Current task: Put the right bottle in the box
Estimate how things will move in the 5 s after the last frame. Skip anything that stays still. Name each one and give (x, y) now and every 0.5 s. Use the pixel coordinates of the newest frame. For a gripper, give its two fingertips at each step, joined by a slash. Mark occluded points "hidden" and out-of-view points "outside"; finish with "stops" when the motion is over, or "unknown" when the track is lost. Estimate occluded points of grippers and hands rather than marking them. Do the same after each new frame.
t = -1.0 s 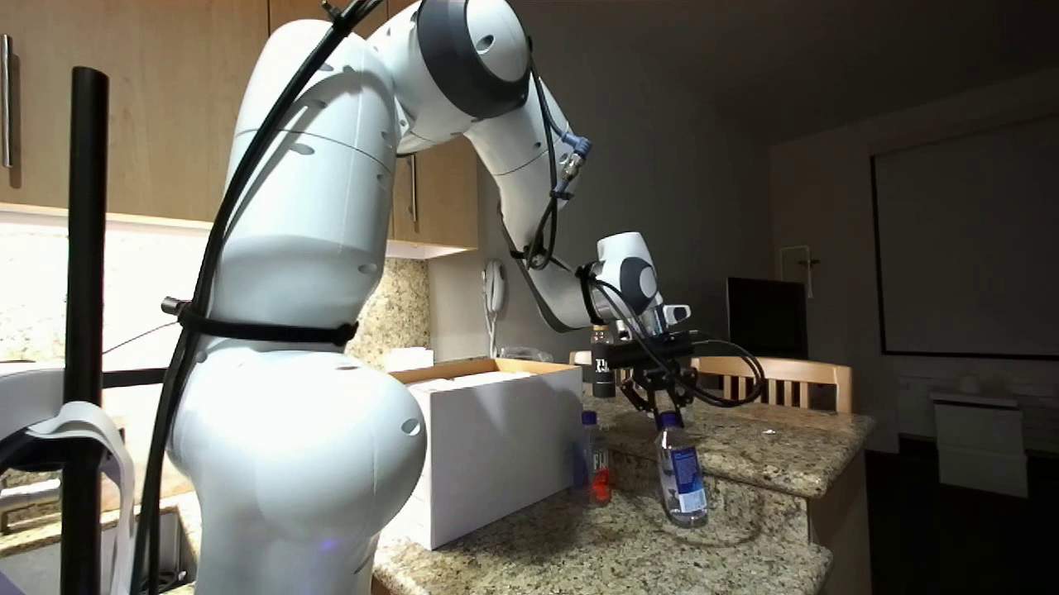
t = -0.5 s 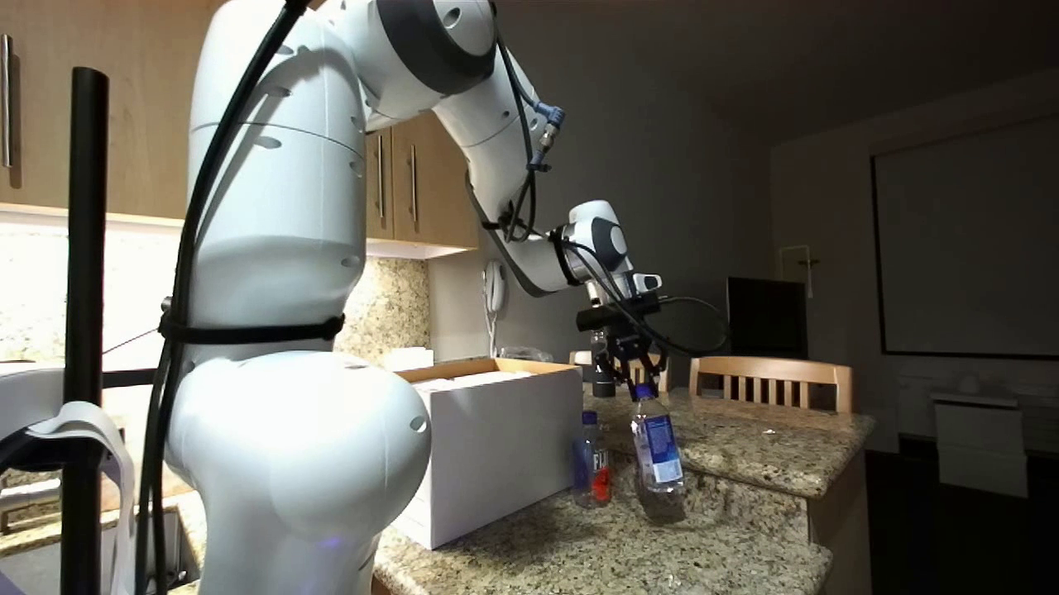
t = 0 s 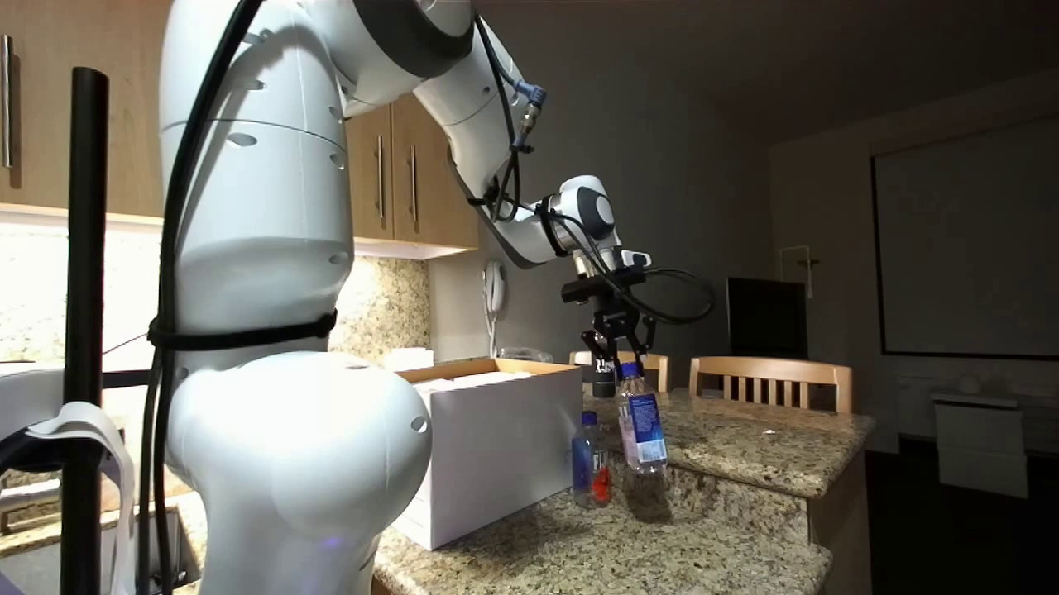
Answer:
clear water bottle with blue cap: (640, 423) (640, 396) (621, 341) (594, 303) (562, 307) (544, 328) (537, 347) (535, 358) (534, 363) stops
gripper: (642, 376)/(624, 379) (645, 348)/(628, 353) (627, 292)/(611, 298) (594, 262)/(579, 267) (564, 270)/(550, 274) (549, 293)/(535, 295) (545, 316)/(532, 317) (544, 333)/(531, 333) (544, 339)/(531, 339) (553, 331)/(528, 331) (573, 307)/(537, 309)

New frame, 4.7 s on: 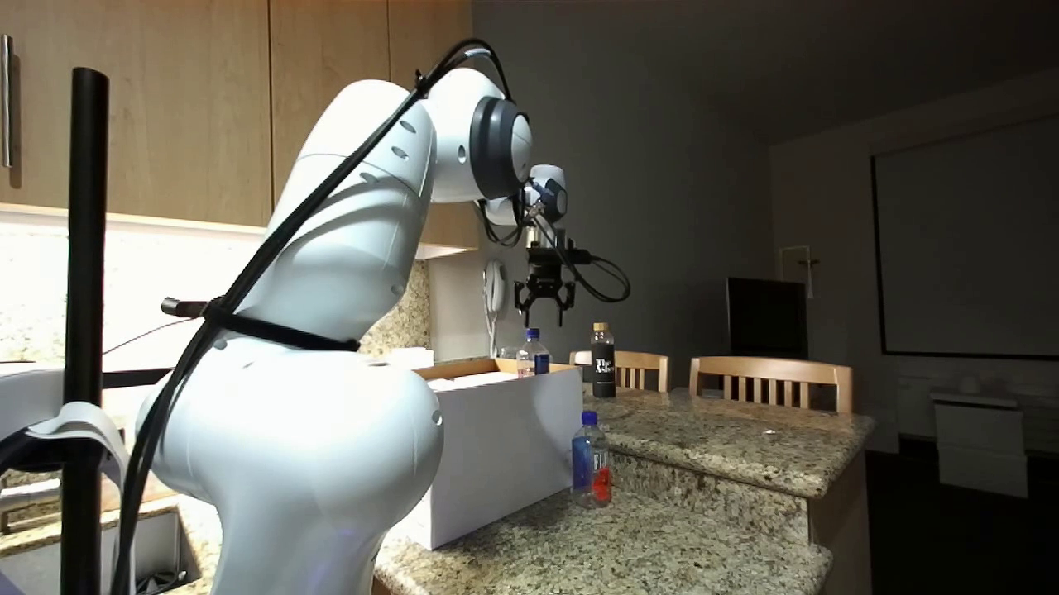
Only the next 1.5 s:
gripper: (558, 326)/(529, 326) (581, 295)/(544, 299) (608, 277)/(568, 283) (611, 280)/(571, 287)

